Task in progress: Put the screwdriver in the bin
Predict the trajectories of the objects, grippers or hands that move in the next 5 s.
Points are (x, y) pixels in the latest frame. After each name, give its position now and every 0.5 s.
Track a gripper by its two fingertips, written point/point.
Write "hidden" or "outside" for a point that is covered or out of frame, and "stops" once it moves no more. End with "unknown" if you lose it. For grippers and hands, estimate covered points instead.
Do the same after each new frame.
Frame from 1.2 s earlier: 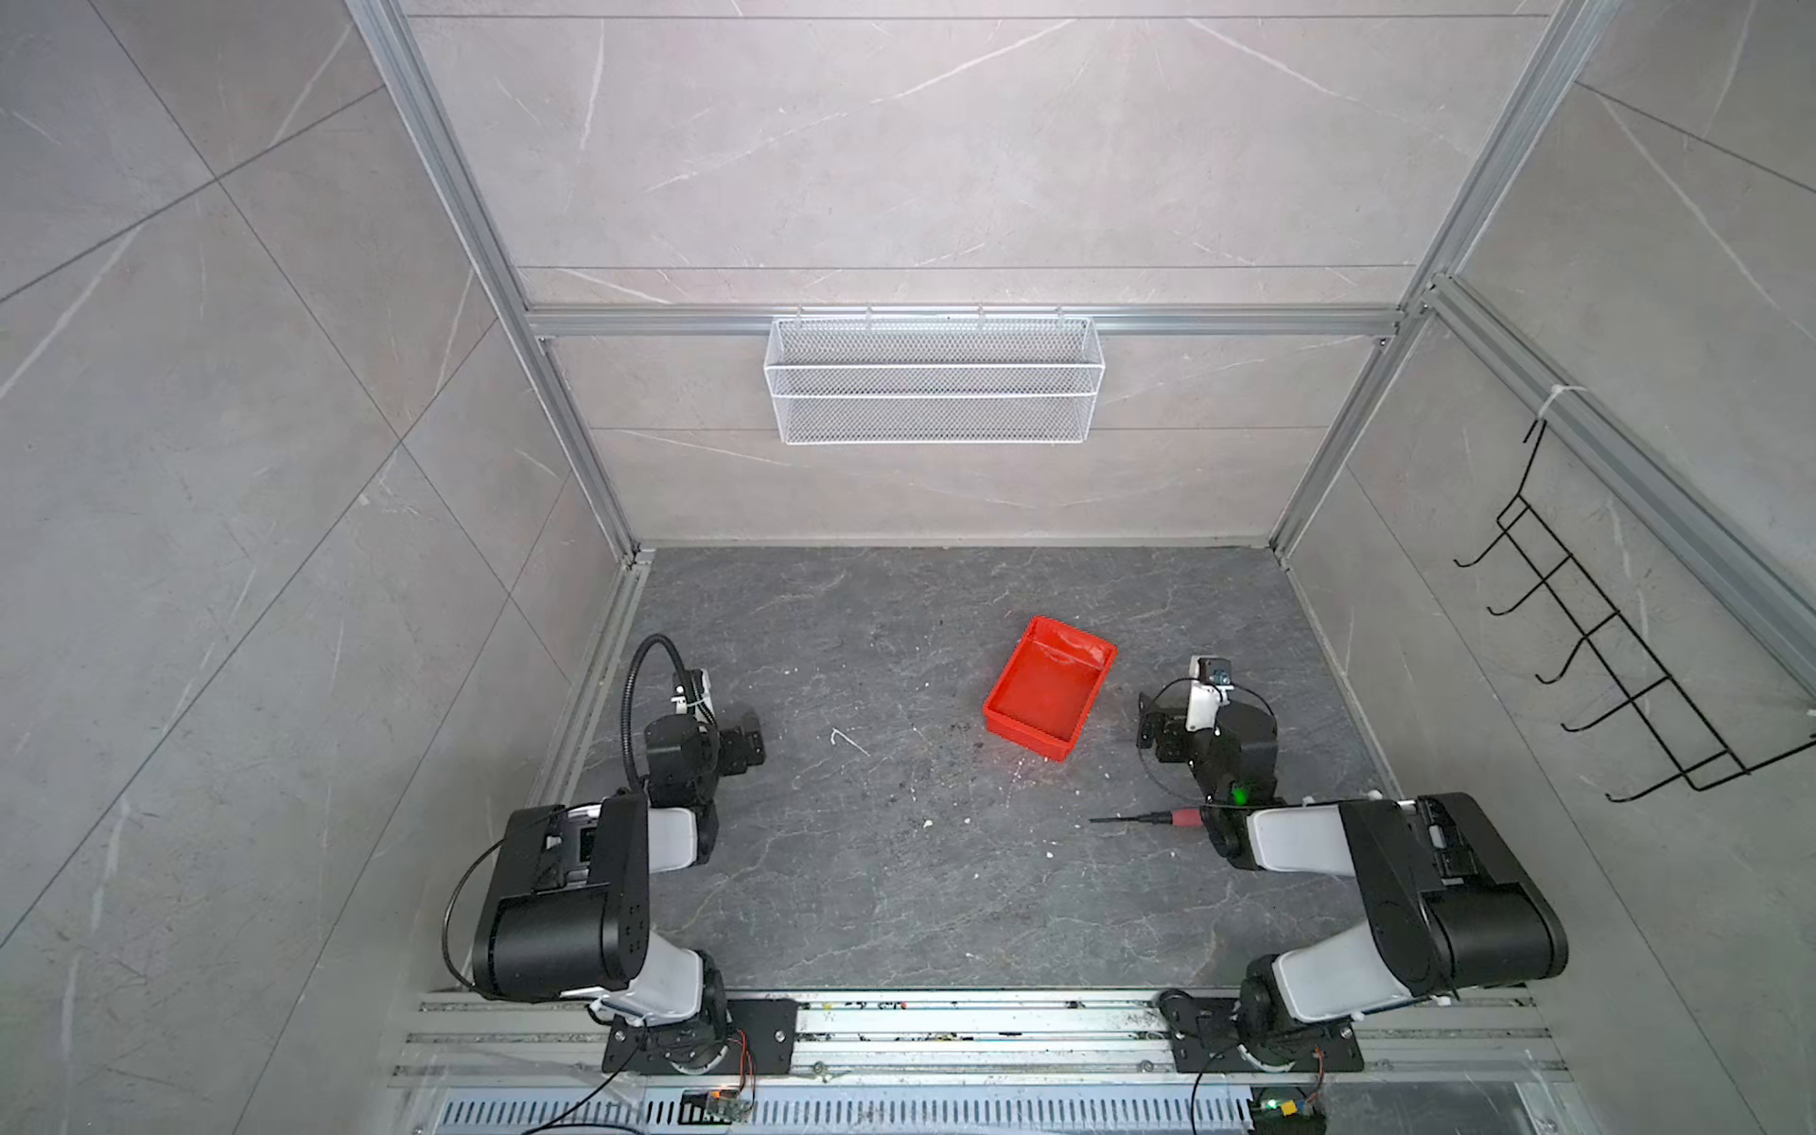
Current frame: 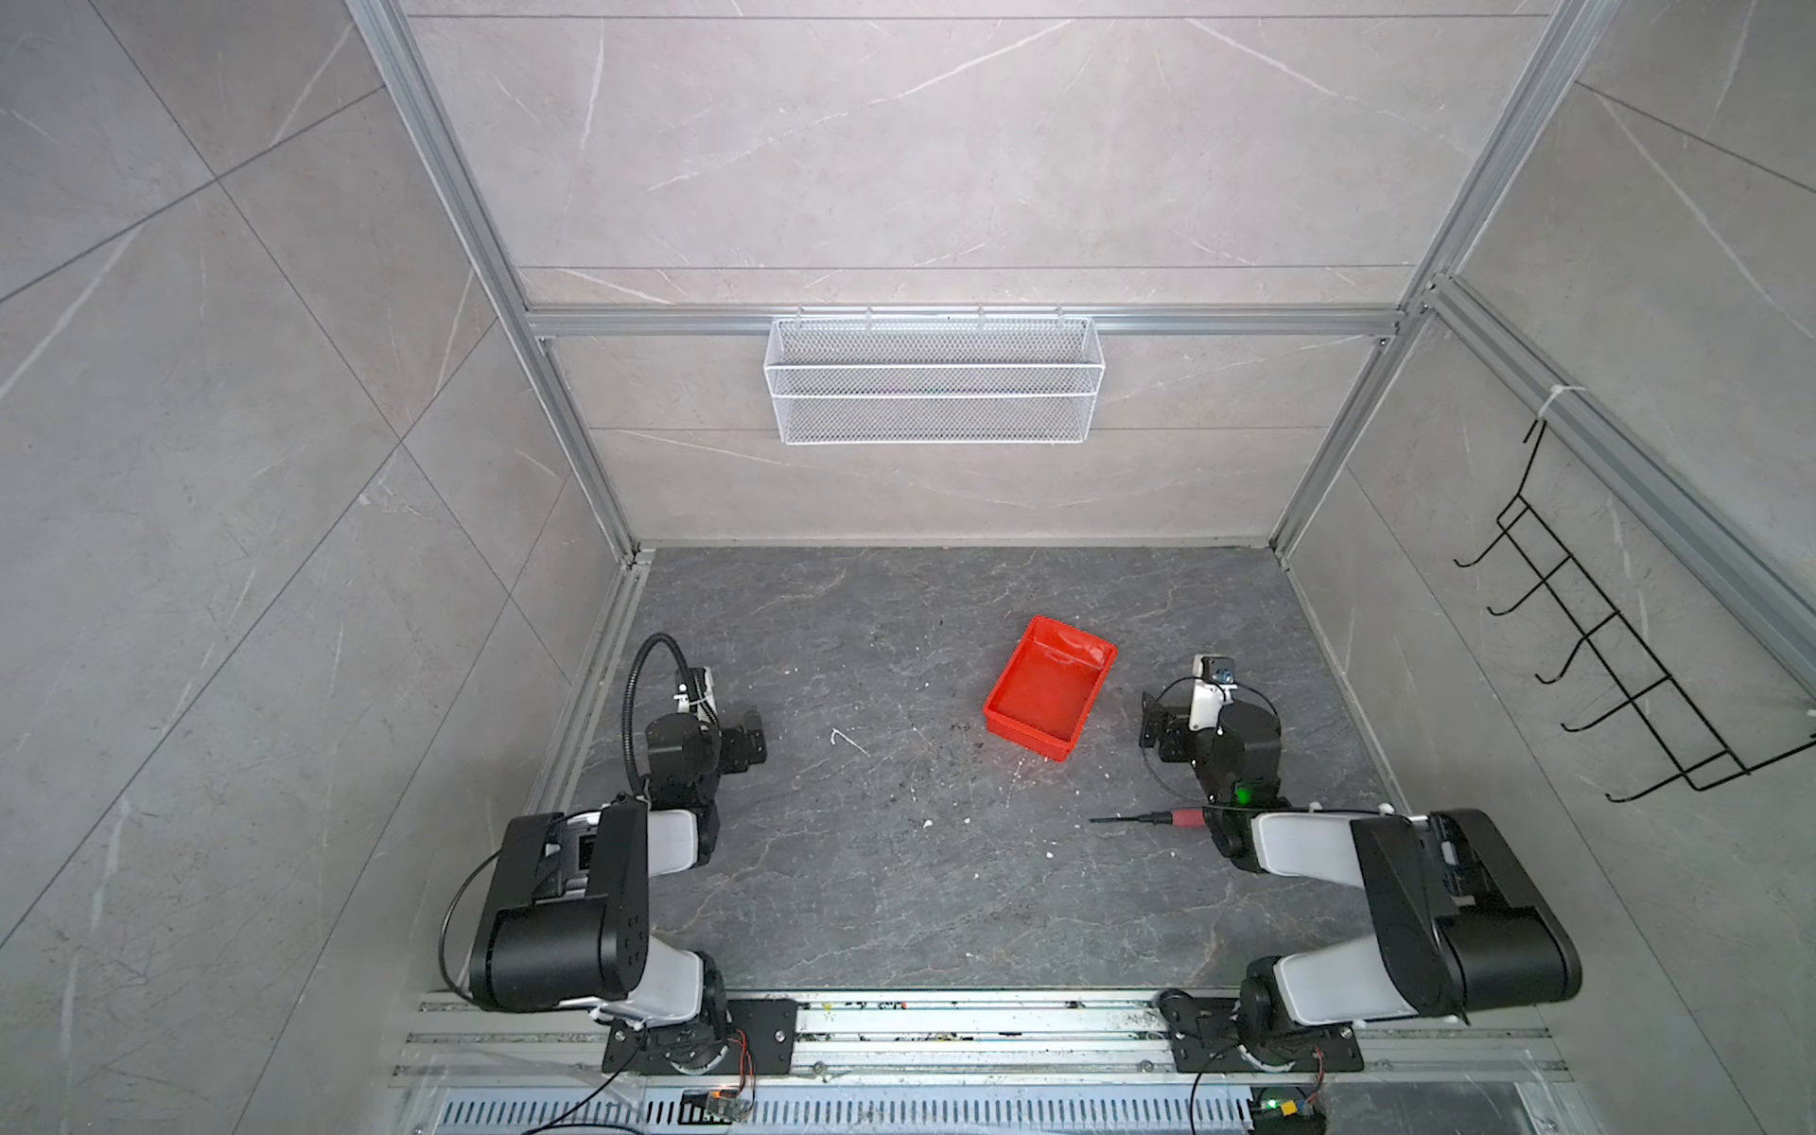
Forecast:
red-handled screwdriver: (1155, 817) (1155, 817) (1155, 817) (1155, 817) (1155, 817) (1155, 816) (1161, 817) (1163, 823) (1149, 774) (1112, 715) (1060, 674)
left gripper: (758, 715)/(712, 715) (846, 723)/(798, 710) (956, 755)/(914, 721) (993, 808)/(969, 765) (1021, 851)/(1013, 800) (1021, 852)/(1013, 801) (1019, 856)/(1013, 803) (1021, 850)/(1013, 798) (994, 826)/(976, 776) (961, 802)/(932, 756) (942, 792)/(908, 749)
right gripper: (1146, 695)/(1195, 695) (1186, 701)/(1234, 705) (1223, 735)/(1266, 746) (1185, 763)/(1221, 787) (1154, 787)/(1187, 822) (1154, 793)/(1188, 827) (1165, 800)/(1186, 820) (1169, 803)/(1186, 817) (1151, 751)/(1168, 764) (1112, 690)/(1129, 700) (1059, 650)/(1076, 658)

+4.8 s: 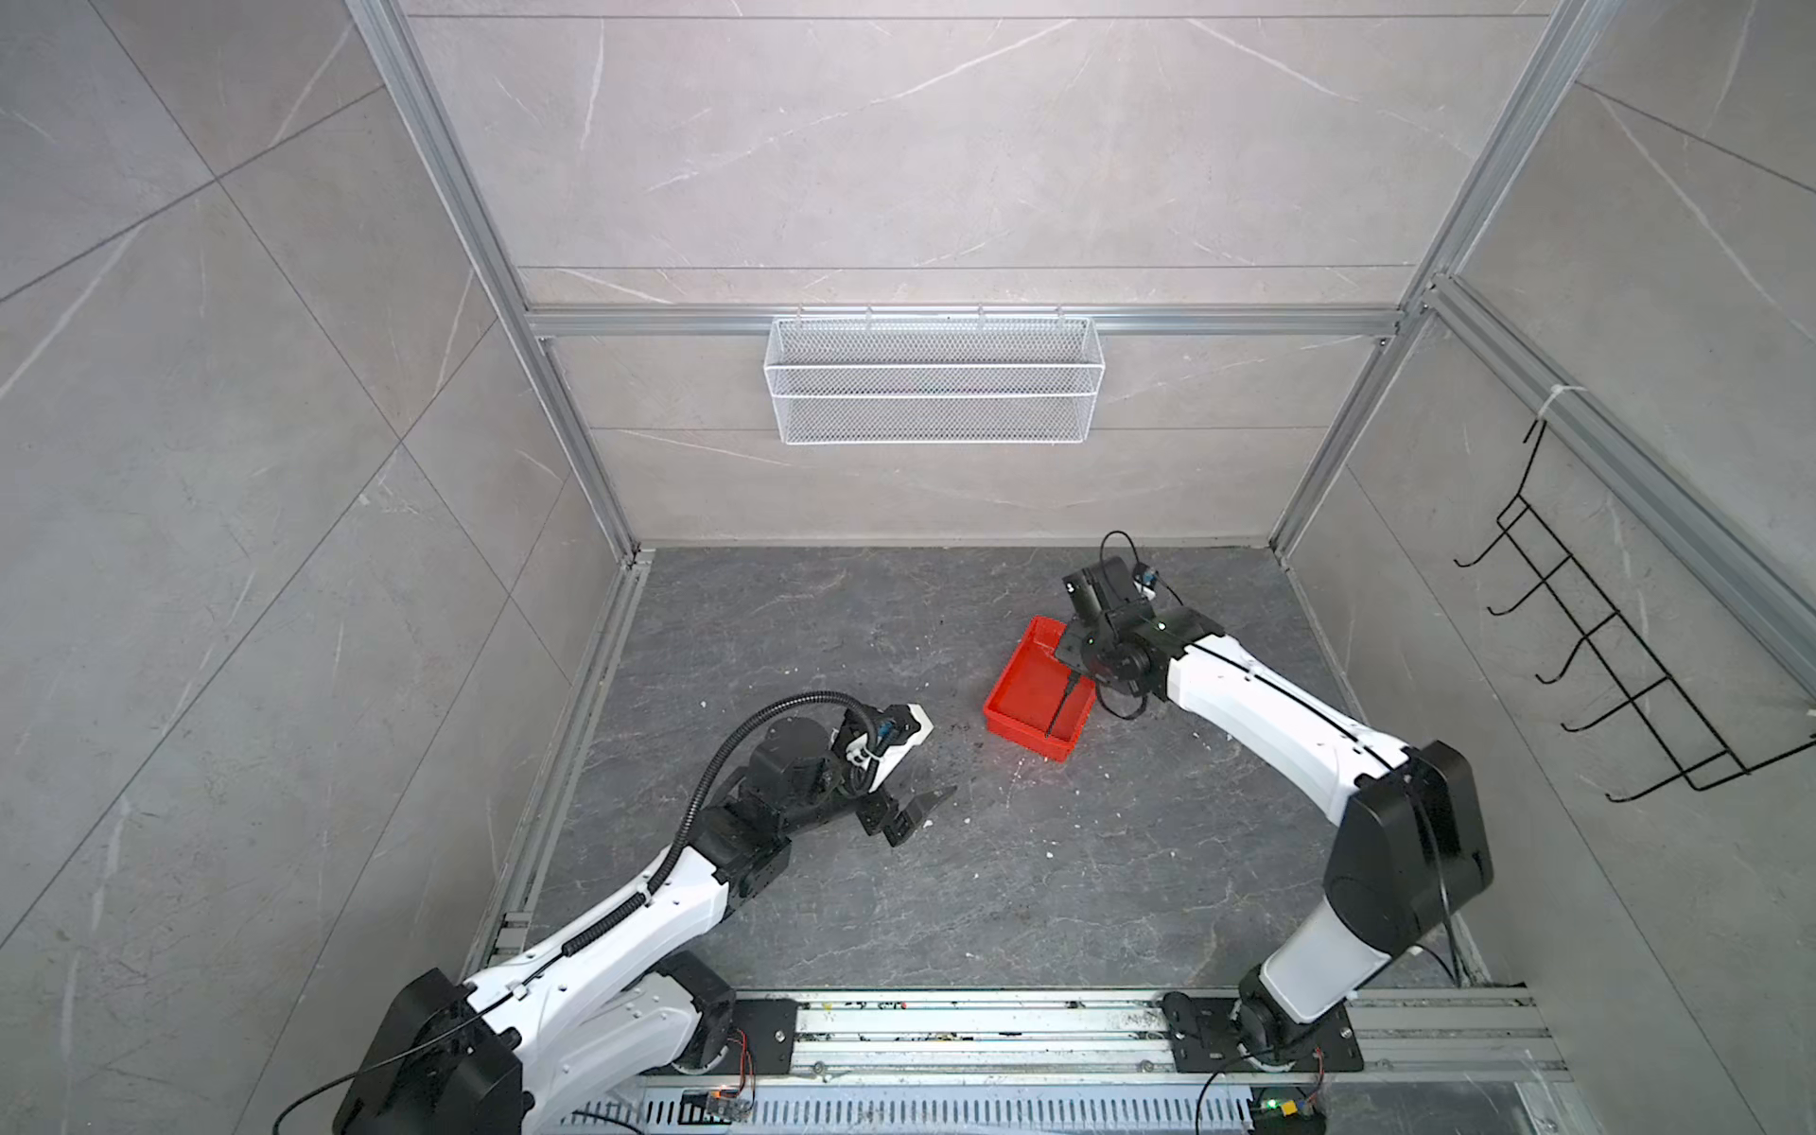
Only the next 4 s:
red-handled screwdriver: (1073, 681) (1041, 664) (1038, 669) stops
left gripper: (942, 792)/(908, 749) (942, 792)/(908, 749) (941, 793)/(906, 751) (938, 791)/(903, 750) (931, 775)/(891, 738) (891, 732)/(843, 712) (831, 721)/(780, 712) (799, 716)/(751, 711) (767, 711)/(721, 710)
right gripper: (1073, 655)/(1090, 664) (1039, 641)/(1056, 650) (1035, 648)/(1054, 656) (1032, 652)/(1055, 661) (1027, 647)/(1067, 661) (1044, 658)/(1087, 673) (1115, 690)/(1163, 692) (1126, 691)/(1174, 692) (1136, 692)/(1185, 692)

